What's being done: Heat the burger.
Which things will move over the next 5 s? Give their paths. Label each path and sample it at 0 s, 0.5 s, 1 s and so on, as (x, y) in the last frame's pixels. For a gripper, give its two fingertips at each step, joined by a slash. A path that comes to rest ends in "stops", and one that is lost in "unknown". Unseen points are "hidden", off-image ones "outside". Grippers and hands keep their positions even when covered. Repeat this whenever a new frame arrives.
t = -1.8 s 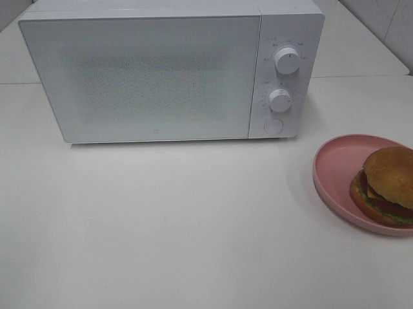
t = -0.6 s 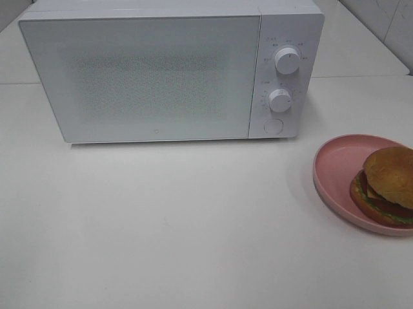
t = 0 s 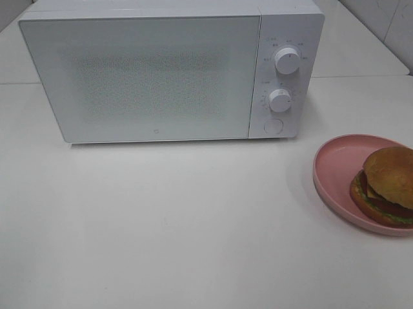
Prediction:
black robot gripper: outside outside outside outside outside outside (297, 108)/(298, 100) (242, 144)/(243, 136) (241, 136)/(242, 129) (253, 123)/(253, 118) (270, 122)/(268, 117)

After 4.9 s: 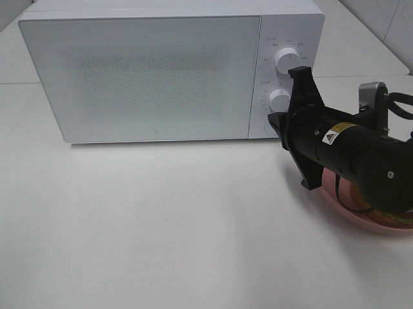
white microwave door: (147, 80) (147, 80) (147, 80) (147, 80) (147, 80) (147, 80) (147, 80) (147, 80) (147, 80) (147, 80) (143, 94)
black robot gripper: (270, 120)/(269, 116) (266, 126)/(265, 122) (262, 132)/(261, 127) (267, 125)/(265, 120) (273, 127)/(272, 123) stops

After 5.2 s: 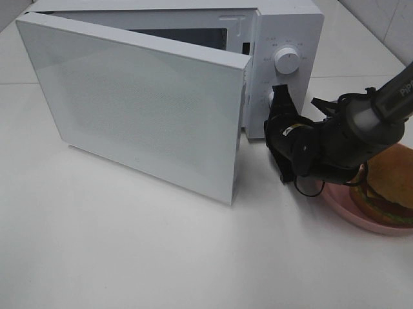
white microwave door: (140, 104) (103, 134) (93, 139) (89, 142) stops
black robot gripper: (270, 127)/(269, 124) (272, 123)/(270, 118) (245, 120)/(245, 115) (222, 130)/(222, 115) (219, 148)/(217, 126) (231, 162)/(228, 143) (241, 172)/(238, 153) (252, 181)/(248, 158) (275, 160)/(265, 130) (294, 158)/(283, 127) (278, 160)/(314, 145)

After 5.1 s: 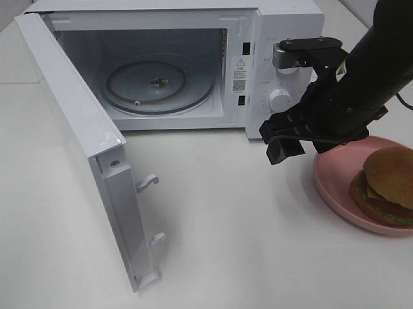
pink plate: (377, 185) (377, 185) (377, 185) (377, 185) (375, 184) (372, 182) (374, 182) (362, 181) (342, 175) (333, 174) (333, 178)
burger: (390, 187) (390, 187) (390, 187) (390, 187) (388, 185) (386, 182) (387, 180) (383, 178) (371, 173) (360, 170) (356, 165)
black robot gripper: (274, 161)/(321, 150) (283, 181)/(332, 164) (287, 194)/(332, 177) (290, 207)/(332, 190) (300, 207)/(331, 192) (312, 204)/(330, 191) (321, 203)/(333, 191) (320, 214)/(330, 199) (316, 221)/(323, 206) (319, 224)/(324, 207) (339, 228)/(340, 214)

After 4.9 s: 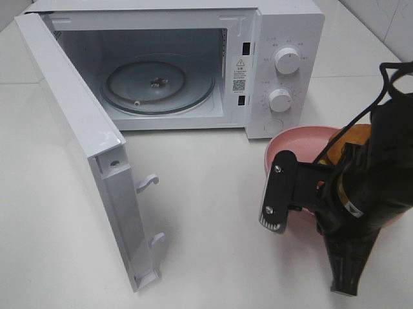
pink plate: (335, 177) (327, 182) (303, 180) (281, 183) (251, 174) (218, 152) (194, 145) (186, 139) (182, 132) (170, 121) (157, 109)
burger: (357, 165) (352, 164) (325, 158) (298, 158) (265, 150) (233, 127) (207, 121) (199, 114) (196, 107) (183, 97) (168, 86)
black robot gripper: (338, 228)/(339, 213) (344, 230)/(344, 215) (332, 224)/(332, 210) (319, 221)/(319, 208) (295, 211)/(295, 198) (264, 187)/(263, 175) (237, 177)/(237, 164) (229, 167)/(228, 154) (224, 156)/(224, 144) (209, 143)/(209, 131) (192, 130)/(191, 118)

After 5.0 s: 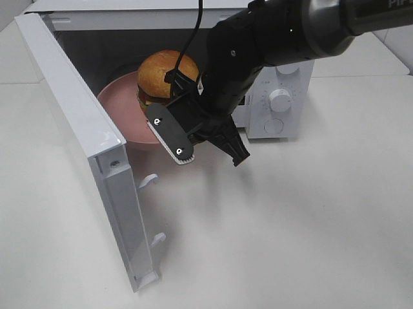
pink plate: (157, 109) (146, 97) (153, 92) (157, 94) stops
burger: (168, 86) (163, 76) (172, 77) (175, 78) stops
black robot gripper: (192, 130)/(191, 118) (175, 122)/(174, 111) (171, 120)/(171, 109) (168, 121)/(169, 110) (163, 126)/(177, 108) (158, 132)/(186, 107) (161, 144)/(197, 120) (169, 140)/(210, 118) (176, 103)/(223, 83) (263, 66)/(318, 51) (353, 63)/(393, 53)

